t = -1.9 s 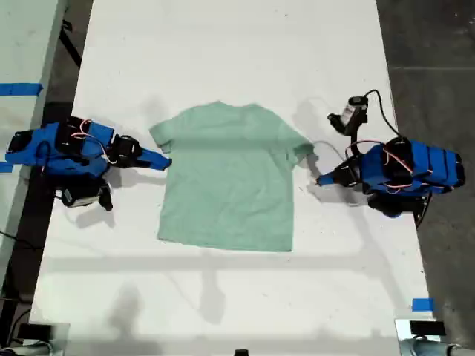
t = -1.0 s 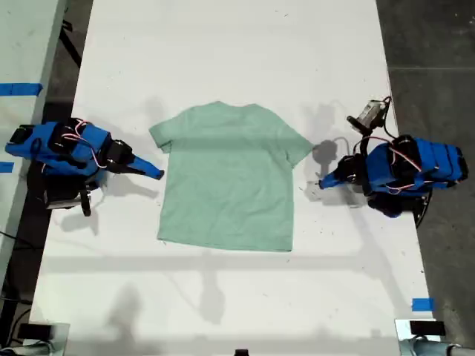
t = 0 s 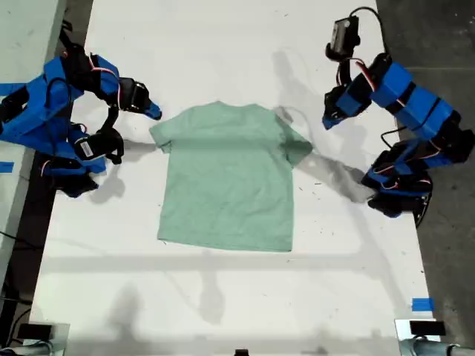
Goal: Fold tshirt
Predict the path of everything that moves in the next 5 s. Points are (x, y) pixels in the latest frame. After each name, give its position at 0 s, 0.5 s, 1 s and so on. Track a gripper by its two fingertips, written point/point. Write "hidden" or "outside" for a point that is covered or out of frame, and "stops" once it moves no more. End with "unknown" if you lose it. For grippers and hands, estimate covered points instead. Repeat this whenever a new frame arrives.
robot's left gripper: (157, 116)/(157, 116) (157, 117)/(157, 117) (160, 117)/(160, 117) (163, 120)/(163, 120) (165, 121)/(165, 121) (167, 122)/(167, 122) (168, 125)/(168, 125) (168, 126)/(168, 126) (166, 127)/(168, 128) (165, 116)/(177, 117) (166, 126)/(177, 126)
robot's right gripper: (328, 124)/(328, 124) (328, 123)/(319, 126) (320, 131)/(306, 136) (316, 144)/(302, 150) (314, 140)/(313, 141) (311, 118)/(310, 119) (263, 131)/(262, 132) (242, 141)/(230, 147) (273, 115)/(265, 118) (288, 123)/(280, 127) (299, 127)/(290, 131)

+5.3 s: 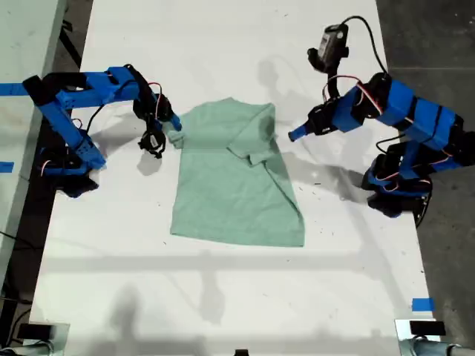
green t-shirt: (233, 175) (226, 171) (220, 165) (221, 167) (223, 170) (224, 173) (224, 173) (224, 173) (226, 173) (237, 176) (237, 177)
robot's left gripper: (162, 131)/(174, 131) (165, 119)/(166, 119) (180, 96)/(180, 96) (228, 118)/(229, 118) (224, 112)/(242, 115) (192, 151)/(206, 153) (181, 175)/(194, 178) (180, 178)/(194, 180) stops
robot's right gripper: (303, 131)/(295, 134) (302, 131)/(294, 135) (303, 134)/(294, 138) (304, 137)/(295, 140) (304, 142)/(295, 146) (301, 172)/(290, 178) (296, 202)/(284, 208) (291, 207)/(285, 210) (289, 210)/(288, 210) (300, 201)/(300, 202) (300, 199)/(290, 204)

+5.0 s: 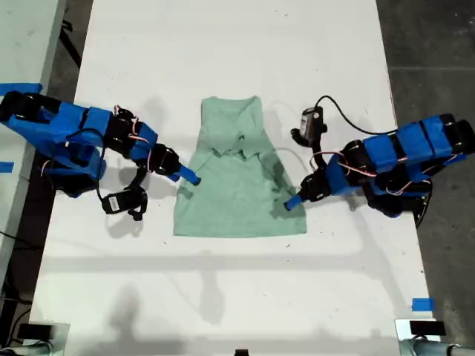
green t-shirt: (237, 177) (237, 177) (238, 177) (240, 177) (233, 176) (229, 175) (229, 175) (229, 175) (228, 174) stops
robot's left gripper: (181, 180)/(194, 183) (181, 181)/(194, 183) (181, 181)/(194, 183) (181, 181)/(194, 183) (180, 183)/(193, 185) (179, 183)/(192, 185) (175, 187)/(188, 189) (168, 199)/(182, 203) (175, 206)/(184, 209) (166, 201)/(166, 201) (192, 202)/(192, 202)
robot's right gripper: (300, 199)/(290, 204) (305, 204)/(295, 209) (301, 209)/(300, 209) (304, 206)/(303, 206) (269, 213)/(269, 213) (265, 205)/(252, 213) (285, 190)/(272, 197) (282, 191)/(270, 199) stops

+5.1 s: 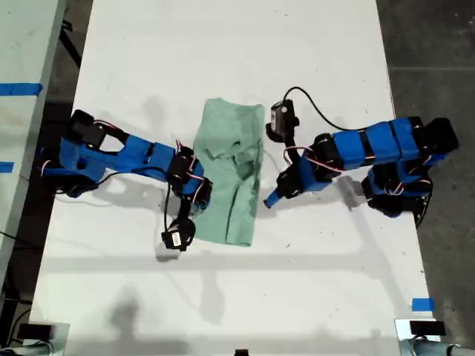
green t-shirt: (226, 172) (226, 173) (226, 173) (226, 173) (226, 173) (226, 173) (226, 183) (225, 186) (228, 176) (230, 164) (229, 159)
robot's left gripper: (202, 206)/(202, 206) (204, 207)/(219, 211) (178, 192)/(191, 194) (178, 207)/(191, 210) (179, 220)/(192, 224) (184, 228)/(195, 233) (197, 234)/(198, 234) (199, 253)/(199, 253) (216, 161)/(217, 161) (202, 106)/(217, 104) (156, 77)/(165, 69)
robot's right gripper: (284, 194)/(271, 201) (285, 196)/(273, 202) (285, 195)/(273, 201) (265, 210)/(250, 218) (259, 221)/(244, 230) (257, 227)/(244, 235) (251, 233)/(249, 234) (256, 242)/(255, 243) (247, 161)/(246, 162) (263, 119)/(248, 124) (336, 101)/(323, 100)

